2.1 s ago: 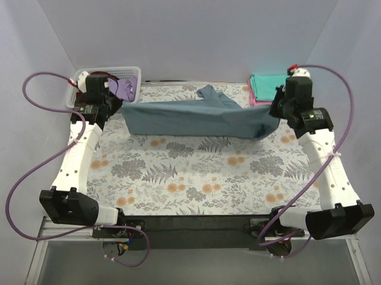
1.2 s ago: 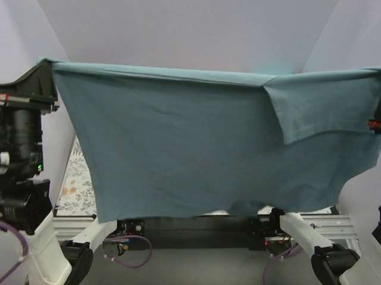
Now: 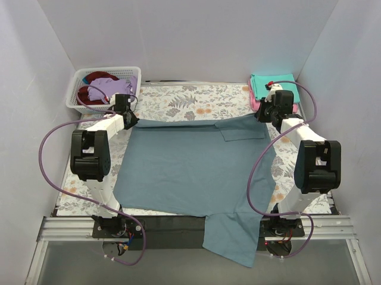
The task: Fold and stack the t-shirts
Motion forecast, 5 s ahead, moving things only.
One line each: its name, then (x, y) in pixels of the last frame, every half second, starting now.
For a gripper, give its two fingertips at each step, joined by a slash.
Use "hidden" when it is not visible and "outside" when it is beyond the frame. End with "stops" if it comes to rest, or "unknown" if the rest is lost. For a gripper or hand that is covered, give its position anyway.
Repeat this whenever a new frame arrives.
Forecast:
robot's left gripper: (135, 122)/(135, 122) (133, 119)/(133, 119) (133, 132)/(133, 132) (132, 136)/(132, 136) (132, 130)/(132, 130) (139, 115)/(139, 115) stops
robot's right gripper: (257, 114)/(257, 114) (261, 118)/(261, 118) (260, 143)/(260, 143) (259, 148)/(259, 148) (259, 140)/(259, 140) (258, 116)/(259, 116) (261, 124)/(269, 127) (261, 133)/(266, 136) (261, 135)/(266, 137) (265, 133)/(265, 133) (272, 121)/(272, 121)

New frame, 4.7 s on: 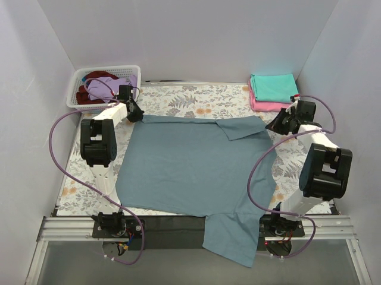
blue-grey t-shirt: (202, 174) (201, 177) (200, 176) (199, 176) (198, 179) (197, 180) stops
robot's left gripper: (143, 117)/(143, 117) (141, 117)/(141, 117) (138, 120)/(138, 120) (133, 97)/(133, 97) (134, 121)/(134, 121) (128, 123)/(128, 123) (130, 139)/(130, 139) (128, 139)/(128, 139) (129, 148)/(129, 148) stops
robot's right gripper: (267, 126)/(267, 126) (273, 123)/(273, 123) (271, 134)/(271, 134) (271, 124)/(271, 124) (271, 127)/(271, 127) (267, 137)/(267, 137) (265, 146)/(265, 146) (265, 147)/(265, 147) (264, 155)/(264, 155) (260, 166)/(260, 166) (257, 166)/(257, 166)

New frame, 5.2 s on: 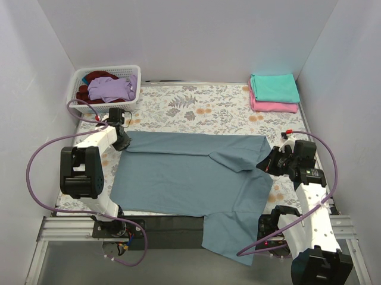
robot's left gripper: (126, 147)/(126, 147) (124, 151)/(126, 144) (140, 141)/(143, 132) (200, 156)/(207, 153) (224, 168)/(230, 169) (226, 167)/(232, 167) (193, 133)/(198, 130) (144, 148)/(149, 143) (140, 149)/(145, 143) stops
robot's right gripper: (258, 165)/(258, 165) (254, 172)/(254, 172) (253, 175)/(253, 175) (254, 154)/(254, 154) (253, 148)/(253, 148) (253, 145)/(253, 145) (253, 140)/(260, 143) (228, 159)/(235, 156) (229, 170)/(235, 165) (234, 165)/(234, 165) (221, 165)/(221, 165)

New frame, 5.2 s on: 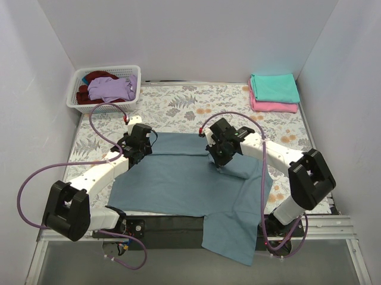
robot's right gripper: (217, 166)/(217, 166) (208, 172)/(214, 169) (234, 170)/(246, 172) (236, 171)/(246, 176) (232, 168)/(240, 172) (231, 171)/(239, 174) (233, 175)/(241, 179) (231, 181)/(236, 183) (235, 167)/(241, 169) (230, 174)/(236, 173) (204, 178)/(211, 173)

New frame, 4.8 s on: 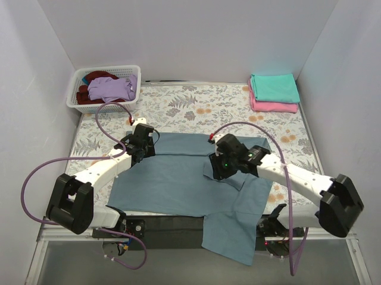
blue-grey t-shirt: (196, 183) (196, 183) (196, 183) (196, 183) (195, 184) (195, 184) (196, 183) (196, 177) (197, 162) stops
robot's left gripper: (146, 153)/(151, 148) (144, 153)/(149, 148) (142, 152)/(147, 147) (142, 152)/(147, 147) (142, 153)/(147, 148) (139, 141)/(143, 135) (137, 142)/(140, 137) (135, 138)/(138, 133) (137, 126)/(140, 121) (123, 131)/(126, 120) (123, 169)/(125, 158)
robot's right gripper: (214, 177)/(220, 173) (204, 177)/(211, 172) (205, 178)/(210, 172) (208, 174)/(208, 174) (203, 178)/(206, 175) (225, 148)/(234, 145) (251, 143)/(256, 144) (255, 137)/(260, 140) (255, 120)/(261, 123) (251, 135)/(262, 136) (245, 161)/(256, 161)

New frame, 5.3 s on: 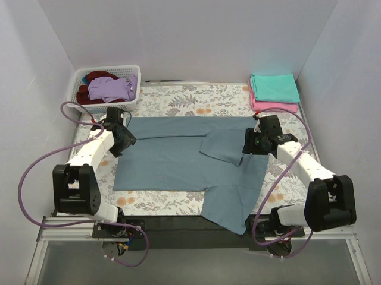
robot's left gripper: (127, 153)/(130, 142) (134, 138)/(136, 130) (134, 137)/(136, 130) (135, 133)/(136, 125) (122, 163)/(123, 153) (119, 183)/(119, 176) (120, 179)/(120, 173) (119, 183)/(118, 176) (120, 179)/(120, 177) stops
robot's right gripper: (243, 151)/(254, 151) (243, 138)/(253, 138) (243, 136)/(252, 136) (245, 128)/(255, 129) (241, 140)/(251, 140) (237, 154)/(247, 153) (236, 156)/(246, 155) (236, 157)/(245, 156) (239, 157)/(248, 157) (253, 165)/(264, 168) (257, 178)/(264, 181)

